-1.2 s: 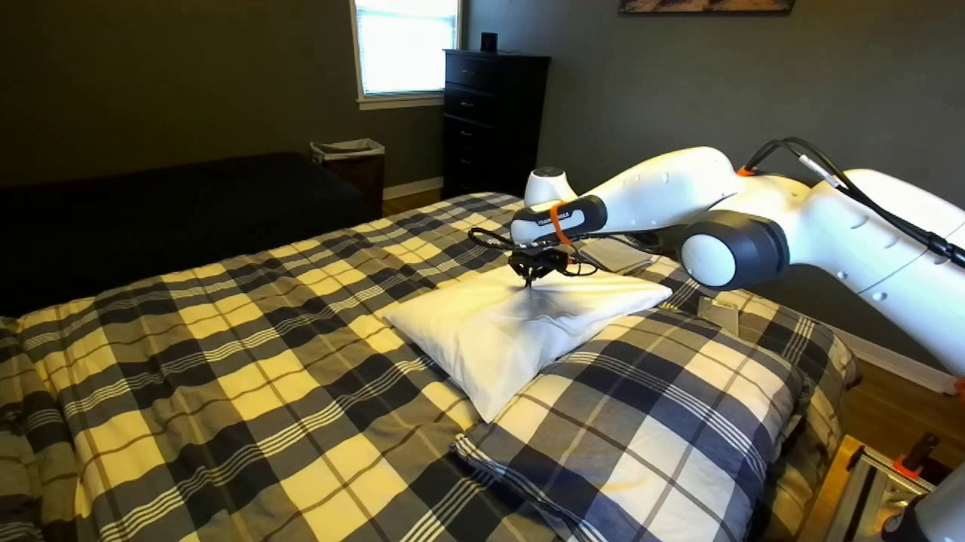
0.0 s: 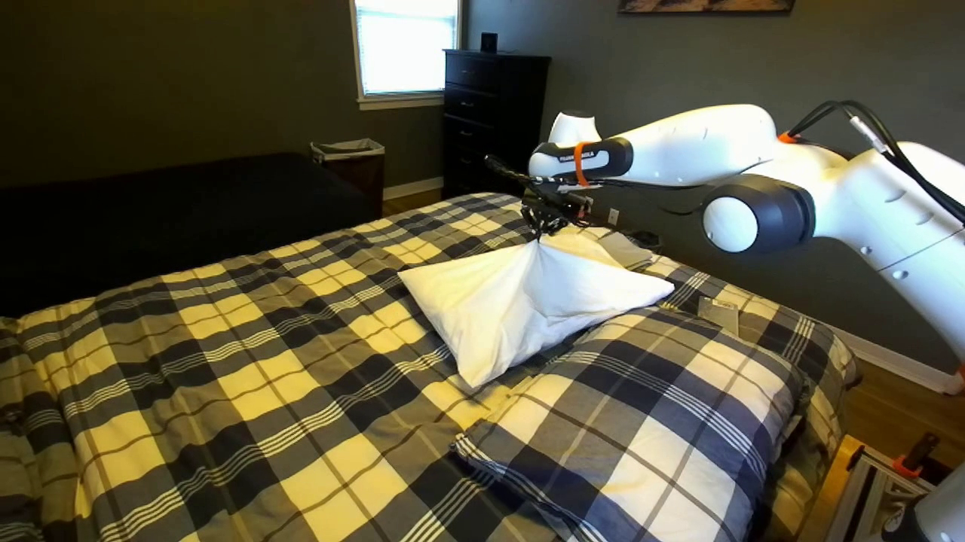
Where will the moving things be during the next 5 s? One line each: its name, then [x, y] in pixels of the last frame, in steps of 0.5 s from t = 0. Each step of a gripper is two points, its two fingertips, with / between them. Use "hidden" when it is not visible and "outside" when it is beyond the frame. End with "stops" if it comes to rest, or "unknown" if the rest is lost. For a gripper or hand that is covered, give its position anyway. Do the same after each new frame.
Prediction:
white pillow: [528, 295] [535, 273] [537, 255] [545, 246] [561, 241] [584, 245] [607, 264] [623, 279] [639, 291] [649, 298] [655, 302]
gripper: [539, 241]/[538, 240] [543, 215]/[543, 215] [547, 189]/[546, 189] [556, 174]/[555, 174] [574, 167]/[573, 167] [600, 167]/[599, 167] [620, 183]/[619, 182] [642, 187]/[641, 187] [657, 195]/[656, 195] [671, 197]/[670, 197] [679, 196]/[678, 195]

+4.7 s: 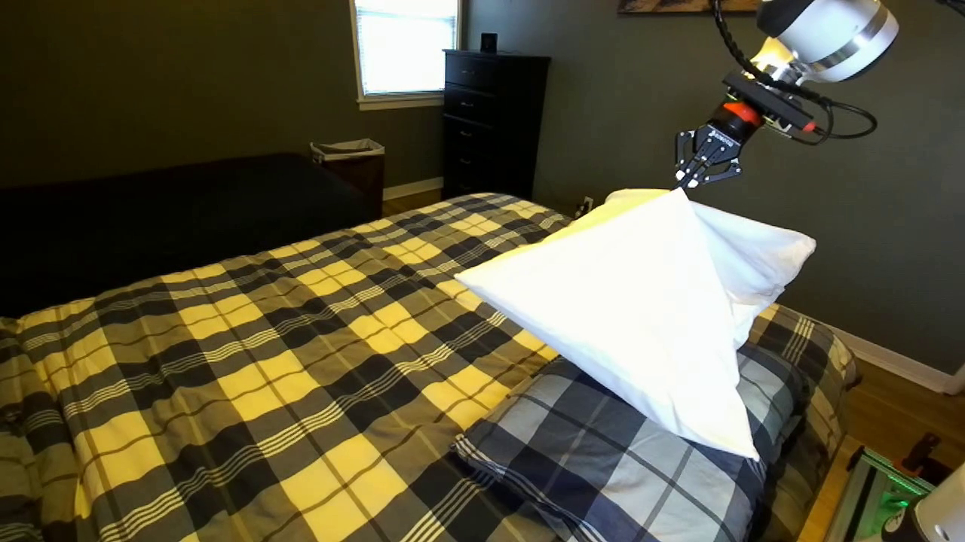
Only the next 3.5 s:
white pillow: [651, 301] [659, 303] [666, 305] [673, 307] [669, 320] [651, 356] stops
gripper: [676, 197]/[675, 196] [681, 197]/[680, 197] [690, 203]/[689, 203] [697, 208]/[696, 207] [705, 207]/[697, 204] [724, 194]/[690, 179] [745, 191]/[697, 175] [722, 202]/[674, 191]

